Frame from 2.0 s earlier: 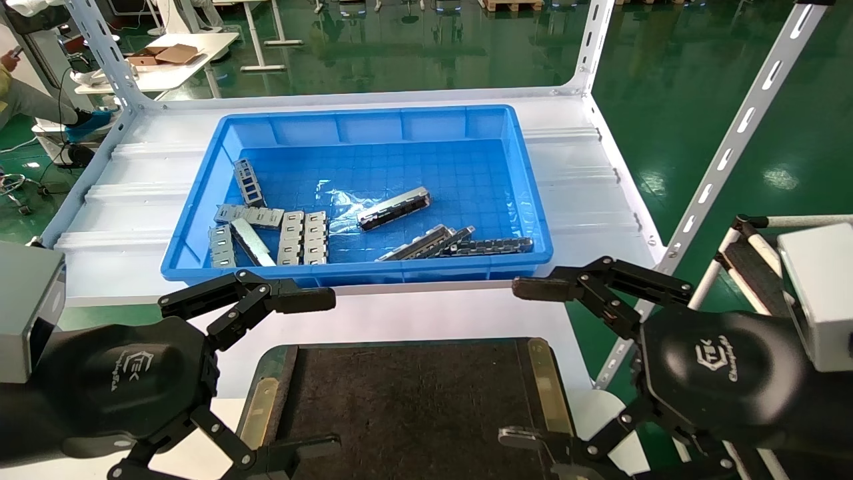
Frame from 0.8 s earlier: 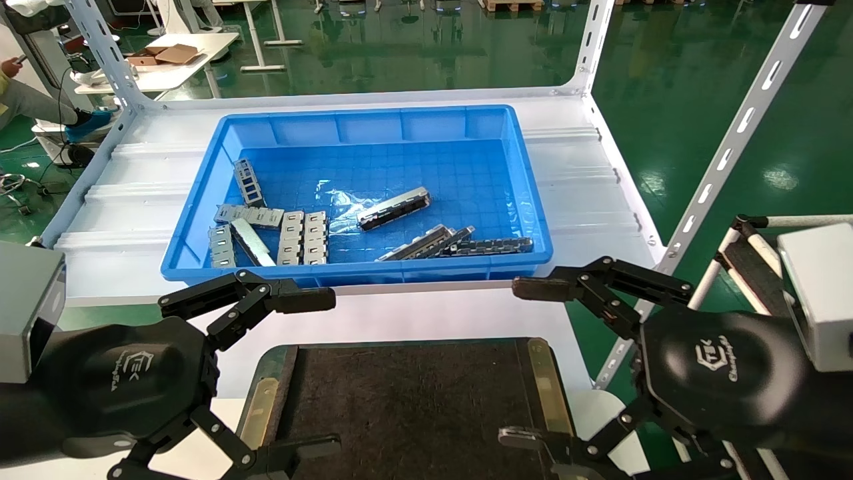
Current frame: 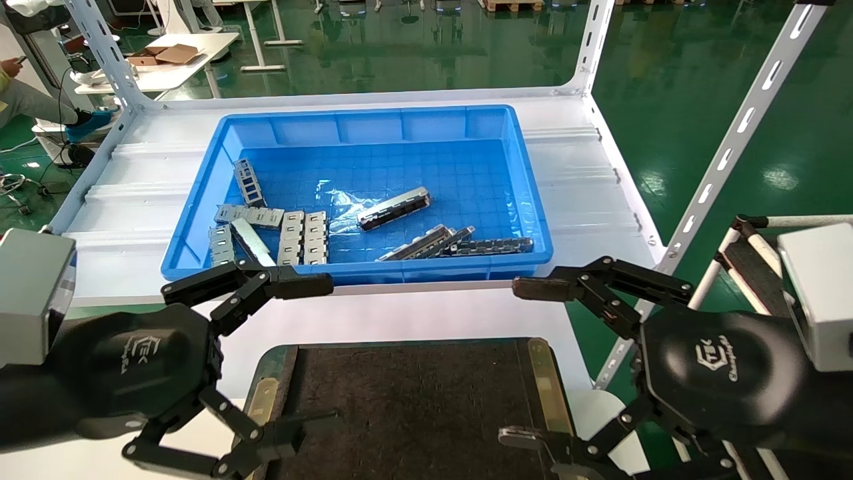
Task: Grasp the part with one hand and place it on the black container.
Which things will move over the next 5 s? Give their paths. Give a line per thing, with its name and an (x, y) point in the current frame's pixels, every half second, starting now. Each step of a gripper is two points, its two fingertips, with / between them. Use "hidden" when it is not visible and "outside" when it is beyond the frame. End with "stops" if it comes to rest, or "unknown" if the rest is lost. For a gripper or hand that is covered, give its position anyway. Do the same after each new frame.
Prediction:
silver metal part: (395, 208) (395, 208) (395, 208) (395, 208) (395, 208) (395, 208) (395, 208) (393, 208) (392, 194) (403, 167) (424, 207)
left gripper: (332, 284)/(339, 416) (349, 250)/(367, 355) (367, 216)/(395, 294) (384, 183)/(424, 233) (377, 180)/(418, 223) (371, 178)/(412, 213) (376, 188)/(407, 213) (382, 196)/(397, 211) (385, 186)/(393, 196) (396, 159)/(405, 170) (416, 197)/(425, 212)
right gripper: (513, 288)/(500, 436) (513, 288)/(500, 436) (513, 288)/(500, 436) (513, 288)/(500, 436) (511, 289)/(498, 434) (510, 290)/(496, 431) (498, 303)/(486, 409) (486, 326)/(479, 378) (482, 342)/(480, 357) stops

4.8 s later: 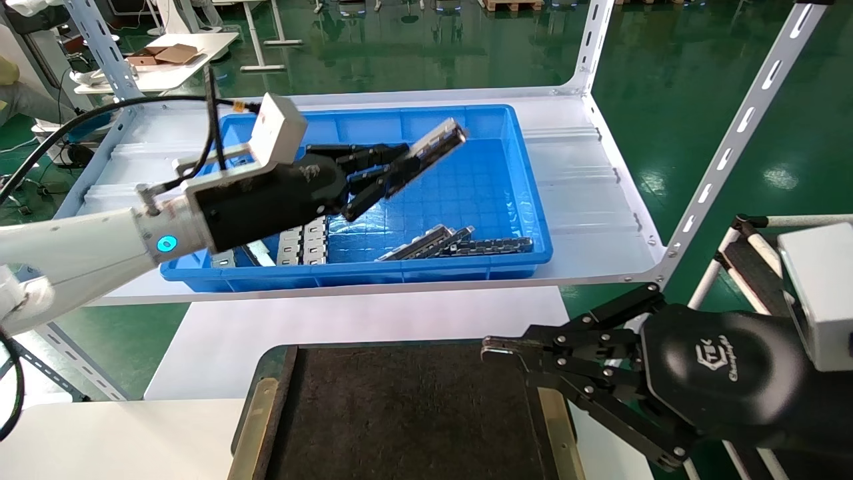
silver metal part: (418, 159) (432, 279) (440, 356) (445, 409) (439, 378) (430, 383) (425, 386) stops
left gripper: (411, 149)/(420, 163) (425, 269)/(433, 287) (433, 349)/(443, 361) (438, 405)/(449, 413) (429, 377)/(441, 382) (422, 382)/(434, 388) (415, 382)/(431, 386) (409, 372)/(435, 373) (402, 362)/(439, 361) (393, 343)/(441, 347) (388, 362)/(428, 396)
right gripper: (482, 344)/(481, 353) (482, 344)/(481, 353) (482, 344)/(481, 353) (482, 344)/(481, 353) (482, 344)/(481, 353) (482, 344)/(481, 353) (485, 338)/(482, 362) (492, 321)/(484, 385) (498, 305)/(486, 408) (508, 291)/(494, 429) (511, 289)/(498, 433)

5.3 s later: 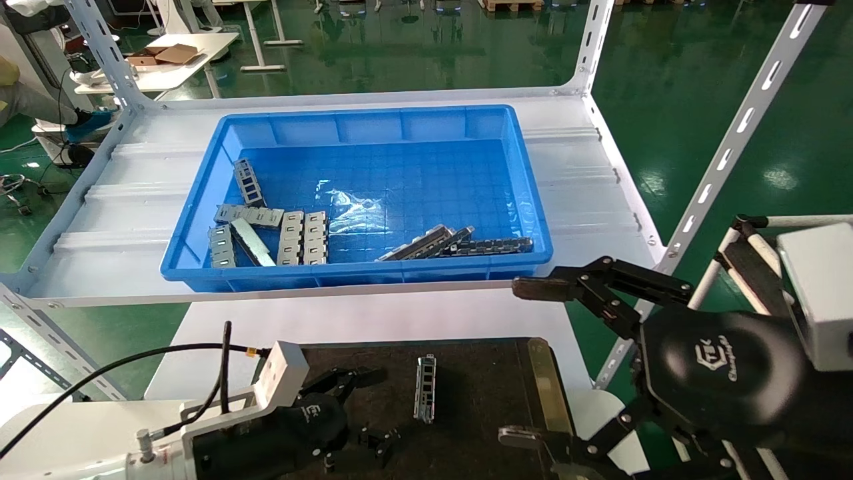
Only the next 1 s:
left gripper: (385, 373)/(420, 425) (333, 393)/(360, 465) (336, 383)/(360, 453)

